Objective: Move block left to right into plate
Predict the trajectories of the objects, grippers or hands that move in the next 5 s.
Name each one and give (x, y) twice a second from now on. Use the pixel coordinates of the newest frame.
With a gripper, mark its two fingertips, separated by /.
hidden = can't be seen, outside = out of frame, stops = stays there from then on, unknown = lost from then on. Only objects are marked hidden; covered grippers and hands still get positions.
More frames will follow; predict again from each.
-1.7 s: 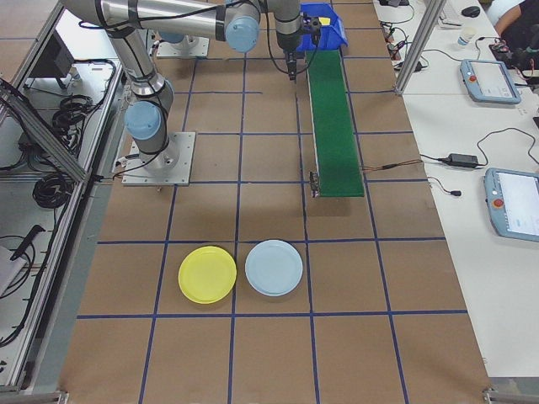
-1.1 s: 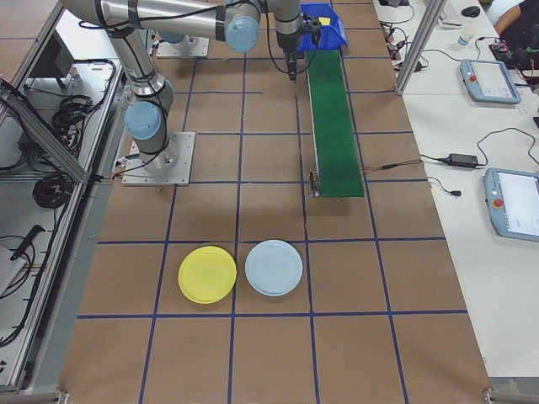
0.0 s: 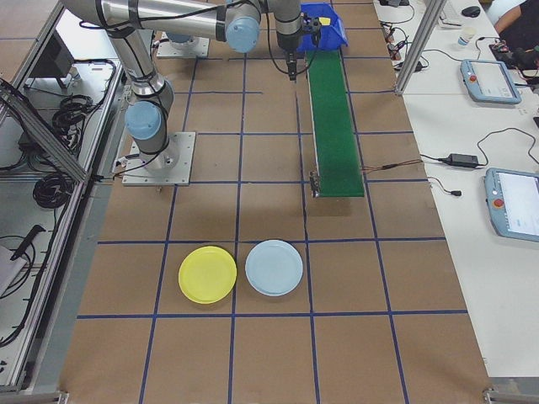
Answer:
right gripper: outside outside (309, 14)/(309, 8) (310, 17)/(310, 11) (311, 20)/(311, 14) (312, 23)/(312, 17) (313, 22)/(312, 16) (314, 21)/(313, 15) (316, 20)/(315, 13) (319, 18)/(318, 11) (322, 19)/(321, 12)

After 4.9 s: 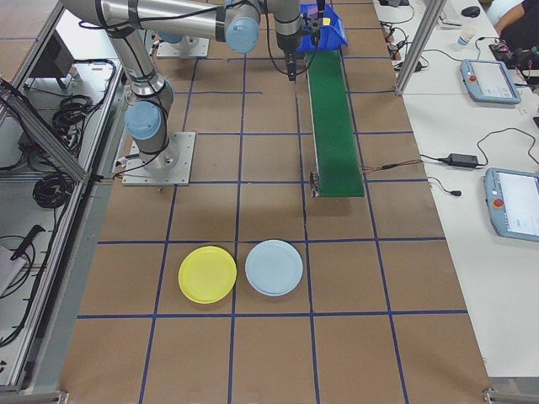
purple block: (314, 11) (319, 30) (323, 49) (325, 56) (326, 61) (327, 65) (328, 70) (328, 75) (329, 80) (330, 86) (331, 92)
right gripper: (321, 16)/(320, 8) (325, 32)/(323, 25) (328, 48)/(327, 41) (328, 41)/(327, 34) (327, 26)/(326, 19) (326, 16)/(326, 9) (324, 19)/(324, 12) stops

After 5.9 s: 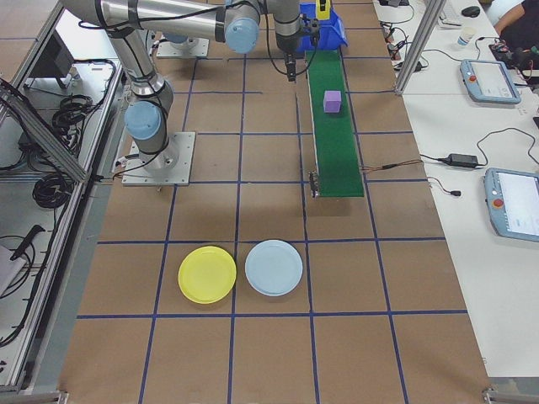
purple block: (332, 101) (333, 107) (334, 113) (335, 119) (336, 125) (337, 131) (338, 137) (339, 144) (340, 151) (340, 156) (341, 161)
yellow block: (323, 10) (323, 28) (323, 46) (323, 53) (323, 56) (323, 61) (324, 65) hidden hidden hidden hidden
left gripper: (291, 81)/(291, 75) (291, 81)/(291, 75) (291, 81)/(291, 75) (291, 81)/(291, 75) (292, 81)/(291, 75) (292, 81)/(291, 75) (292, 82)/(291, 76) (306, 104)/(305, 98) (321, 130)/(321, 123) (331, 147)/(330, 138) (341, 165)/(339, 153)
right gripper: (323, 11)/(323, 4) (323, 28)/(323, 21) (324, 46)/(323, 39) (324, 50)/(323, 43) (323, 50)/(323, 43) outside outside outside outside outside outside

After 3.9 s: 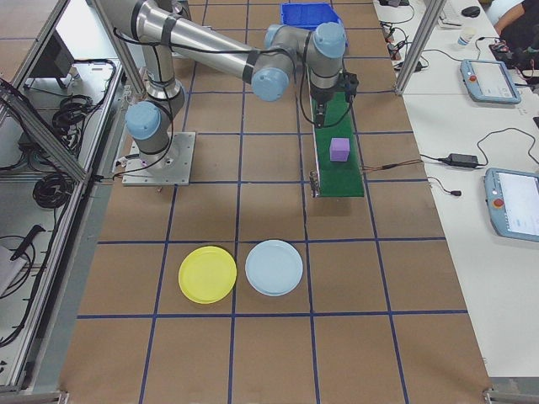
purple block: (339, 150) (340, 155) (341, 160) (340, 166) (329, 179) (318, 191) (306, 204) (288, 230) (276, 248) (272, 258) (269, 268)
yellow block: hidden hidden hidden (328, 89) (328, 94) (329, 100) (329, 105) (330, 108) (331, 114) (332, 122) (333, 130)
left gripper: (319, 127)/(319, 120) (329, 145)/(328, 135) (339, 162)/(337, 150) (345, 178)/(342, 165) (333, 190)/(331, 176) (321, 202)/(320, 188) (308, 215)/(309, 201) (289, 243)/(291, 227) (280, 258)/(282, 243) (286, 257)/(284, 245) (291, 257)/(287, 246)

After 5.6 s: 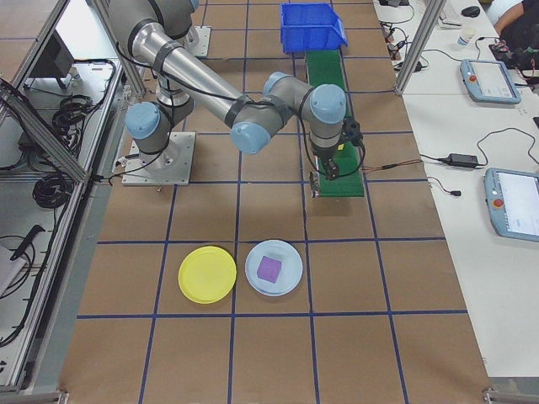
yellow block: (334, 140) (335, 146) (335, 151) (333, 156) (328, 163) (291, 194) (254, 226) (225, 249) (220, 252) (215, 255) (214, 256)
left gripper: (334, 178)/(327, 171) (343, 167)/(337, 159) (348, 161)/(343, 152) (345, 165)/(339, 157) (340, 172)/(333, 163) (300, 205)/(294, 193) (260, 238)/(255, 224) (232, 261)/(228, 246) (234, 259)/(230, 246) (235, 256)/(231, 246) (257, 201)/(254, 193)

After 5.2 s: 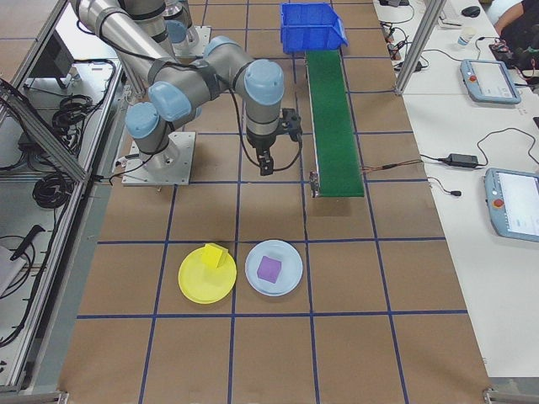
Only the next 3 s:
left gripper: (267, 174)/(265, 167) (282, 131)/(281, 124) (297, 88)/(296, 82) (304, 66)/(303, 60) (302, 68)/(301, 62) stops

